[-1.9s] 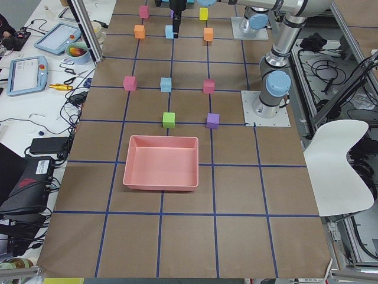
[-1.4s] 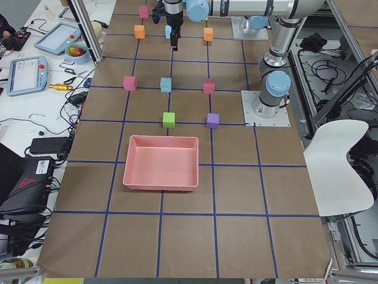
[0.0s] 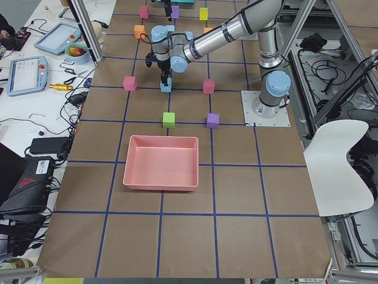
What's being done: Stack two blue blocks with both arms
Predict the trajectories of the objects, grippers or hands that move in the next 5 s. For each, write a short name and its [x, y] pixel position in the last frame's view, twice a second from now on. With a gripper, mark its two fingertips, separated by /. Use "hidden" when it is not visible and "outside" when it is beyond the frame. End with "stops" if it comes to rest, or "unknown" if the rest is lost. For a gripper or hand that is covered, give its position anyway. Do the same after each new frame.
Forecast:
light blue block: [169, 32] [169, 32] [169, 32] [170, 31] [170, 29] [173, 32] [183, 43] [192, 53] [196, 58] stops
robot's right gripper: [171, 21]/[172, 14] [167, 28]/[168, 21] [170, 33]/[171, 26] [172, 35]/[173, 28] [171, 33]/[172, 29] [178, 31]/[179, 27] [192, 44]/[193, 39] [197, 57]/[198, 52] [200, 61]/[200, 56] [202, 61]/[202, 56] [203, 60]/[203, 55]

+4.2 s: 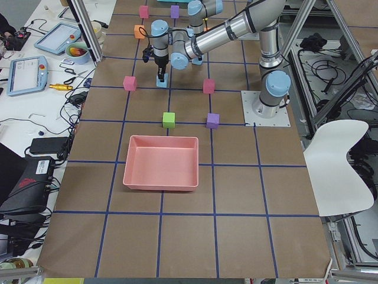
light blue block: [162, 80] [162, 79] [162, 78] [163, 75] [166, 71] [179, 59] [189, 50] [193, 50] [197, 50] stops
robot's left gripper: [162, 82]/[164, 77] [162, 80]/[164, 75] [162, 80]/[164, 75] [163, 79]/[164, 74] [166, 73]/[167, 68] [179, 60]/[179, 55] [191, 52]/[191, 47] [198, 53]/[198, 48] stops
robot's right gripper: [201, 61]/[201, 57] [203, 60]/[203, 55] [203, 60]/[203, 56] [201, 60]/[202, 52] [188, 47]/[190, 39] [175, 26]/[177, 18] [172, 8]/outside [174, 3]/outside [175, 0]/outside outside outside

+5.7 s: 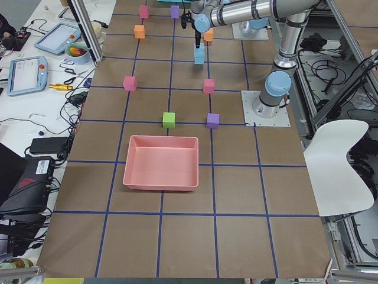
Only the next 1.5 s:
robot's left gripper: [198, 49]/[198, 39] [185, 48]/[187, 37] [177, 48]/[179, 37] [174, 44]/[175, 32]

